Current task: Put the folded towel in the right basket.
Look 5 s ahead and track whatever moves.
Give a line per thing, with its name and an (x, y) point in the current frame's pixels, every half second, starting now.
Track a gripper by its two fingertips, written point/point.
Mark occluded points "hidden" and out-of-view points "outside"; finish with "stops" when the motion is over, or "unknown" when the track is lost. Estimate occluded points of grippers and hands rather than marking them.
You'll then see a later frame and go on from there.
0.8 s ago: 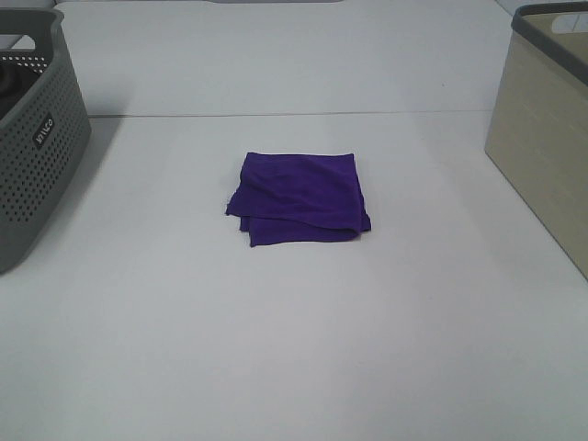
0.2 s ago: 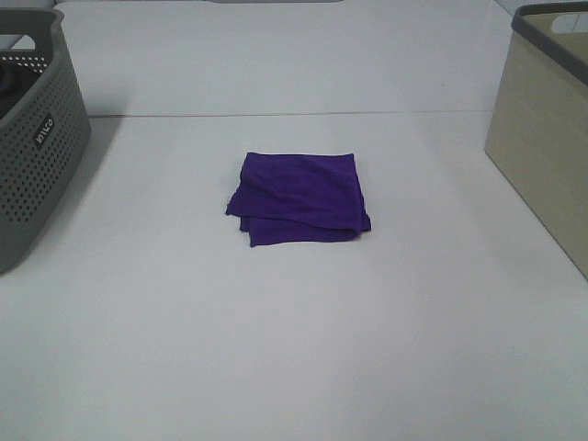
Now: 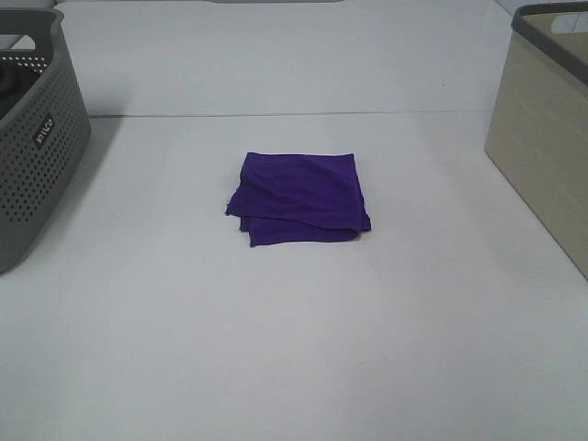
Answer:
black robot gripper: outside outside outside outside outside outside outside outside (492, 45)/(567, 67) (358, 120)/(422, 142) (329, 157)/(386, 178)

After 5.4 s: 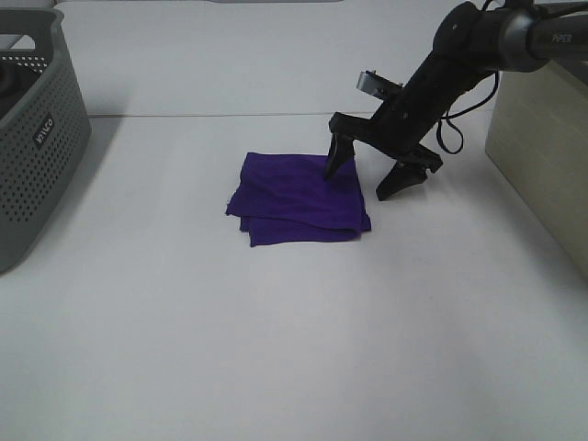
folded purple towel: (299, 198) (280, 199) (247, 205) (268, 138) (349, 9) hidden hidden hidden hidden hidden hidden
black robot gripper: (327, 178)/(379, 198) (284, 186)/(334, 195) (266, 196)/(293, 196) (260, 202)/(269, 198) outside outside outside outside outside outside outside

